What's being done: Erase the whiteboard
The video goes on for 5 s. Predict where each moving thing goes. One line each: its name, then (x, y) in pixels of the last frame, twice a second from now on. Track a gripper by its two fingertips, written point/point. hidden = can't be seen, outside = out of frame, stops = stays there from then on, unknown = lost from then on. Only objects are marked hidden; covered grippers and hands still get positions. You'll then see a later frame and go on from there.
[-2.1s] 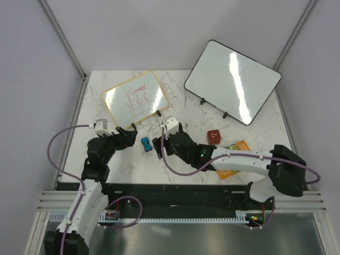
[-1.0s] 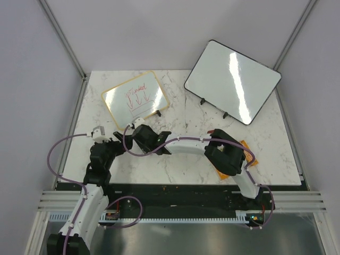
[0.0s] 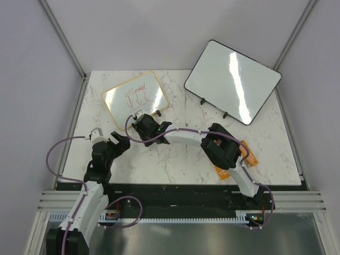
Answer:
blue eraser: hidden hidden (153, 113) (153, 111) (153, 108) (153, 106) (151, 100) (140, 103) (127, 109) (146, 98) (155, 96)
robot's left gripper: (115, 145)/(128, 137) (111, 116)/(123, 106) (98, 87)/(111, 77) (99, 106)/(111, 96) (109, 102)/(118, 96) (117, 94)/(118, 93) (118, 95)/(119, 94) (118, 97)/(119, 96) stops
robot's right gripper: (145, 141)/(149, 139) (155, 139)/(159, 137) (154, 123)/(157, 121) (154, 111)/(158, 110) (154, 112)/(158, 111) (153, 110)/(156, 109) (151, 103)/(154, 103) (144, 103)/(148, 102) (126, 113)/(129, 112) (152, 97)/(155, 96) (156, 98)/(159, 97)

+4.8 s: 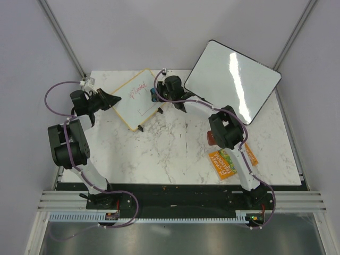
blue eraser: (154, 95) (157, 97) (157, 99) (146, 105) (132, 115) (137, 114) (148, 108) (152, 105) (148, 105) (130, 108) (126, 99)
robot's right gripper: (154, 97)/(157, 96) (159, 100)/(161, 99) (157, 101)/(160, 101) (149, 106)/(152, 104) (129, 121)/(131, 119) (138, 117)/(140, 115) (149, 109)/(152, 108) (154, 105)/(157, 105) (148, 106)/(150, 106) (129, 112)/(132, 110) (125, 102)/(128, 101)

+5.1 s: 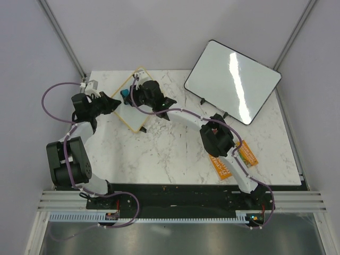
blue eraser: (125, 97) (145, 87) (142, 92) (135, 100) (134, 96) (139, 85) (149, 83) (147, 86) (141, 88) (136, 86) (149, 83)
robot's left gripper: (119, 102)/(120, 102) (120, 103)/(122, 103) (121, 104)/(123, 103) (122, 104)/(124, 103) (122, 103)/(124, 103) (124, 103)/(126, 103) (125, 103)/(127, 103) (126, 103)/(127, 103) (126, 104)/(127, 104) (126, 103)/(127, 103) (129, 103)/(130, 103)
robot's right gripper: (126, 98)/(129, 97) (144, 89)/(147, 89) (141, 95)/(144, 94) (134, 104)/(136, 102) (133, 98)/(135, 97) (140, 86)/(143, 86) (148, 85)/(150, 86) (146, 89)/(148, 89) (140, 91)/(142, 91) (135, 89)/(137, 89) (150, 83)/(151, 84)

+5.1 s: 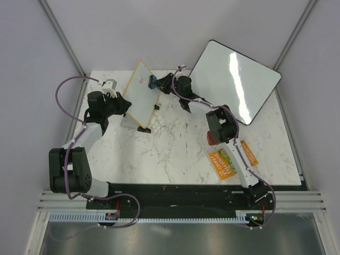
blue eraser: (152, 82) (149, 82) (140, 83) (142, 85) (142, 86) (142, 86) (142, 86) (141, 86) (140, 85) (137, 88) (133, 90)
small yellow-framed whiteboard: (141, 94) (141, 94) (142, 93) (135, 90) (133, 94) (129, 102) (132, 105) (135, 107) (136, 107) (134, 107) (132, 106)
robot's left gripper: (129, 103)/(131, 103) (131, 106)/(132, 106) (132, 107)/(133, 107) (125, 100)/(125, 100) (123, 104)/(123, 104) (119, 113)/(119, 113) (120, 114)/(120, 114) (124, 117)/(124, 117) stops
robot's right gripper: (151, 84)/(153, 85) (148, 83)/(149, 84) (140, 85)/(142, 86) (142, 87)/(143, 87) (142, 88)/(143, 88) (141, 88)/(143, 89) (142, 88)/(143, 88) (141, 87)/(143, 88) (139, 87)/(141, 88) (135, 91)/(137, 92) (132, 94)/(134, 94)

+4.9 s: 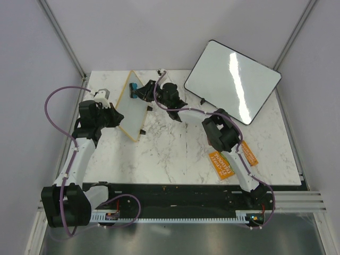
blue eraser: (133, 90) (133, 89) (139, 92) (147, 109) (162, 100) (163, 100) (163, 106) stops
small yellow-framed whiteboard: (132, 106) (132, 105) (132, 105) (134, 105) (134, 105) (134, 105) (130, 108) (130, 110) (130, 110) (130, 110) (127, 111)
robot's left gripper: (123, 116)/(123, 116) (123, 115)/(123, 115) (123, 115)/(123, 115) (124, 115)/(124, 115) (124, 115)/(124, 115) (123, 115)/(123, 115) (114, 120)/(121, 119) (108, 124)/(122, 121) (96, 122)/(114, 117) (92, 128)/(110, 122) (94, 130)/(113, 124)
robot's right gripper: (132, 93)/(134, 94) (133, 92)/(134, 93) (138, 95)/(140, 95) (147, 110)/(149, 111) (162, 100)/(164, 101) (162, 101)/(165, 102) (162, 106)/(168, 107) (161, 106)/(169, 107) (165, 111)/(170, 112) (156, 121)/(156, 121) (147, 126)/(147, 126)

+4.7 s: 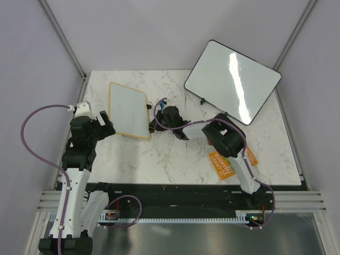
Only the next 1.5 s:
small yellow-framed whiteboard: (129, 111) (126, 111) (123, 112) (121, 112)
robot's left gripper: (92, 129)/(111, 123) (96, 130)/(114, 125) (97, 131)/(116, 126) (102, 130)/(119, 126)
robot's right gripper: (150, 125)/(150, 125) (140, 128)/(140, 128) (153, 124)/(153, 124) (151, 129)/(151, 129)

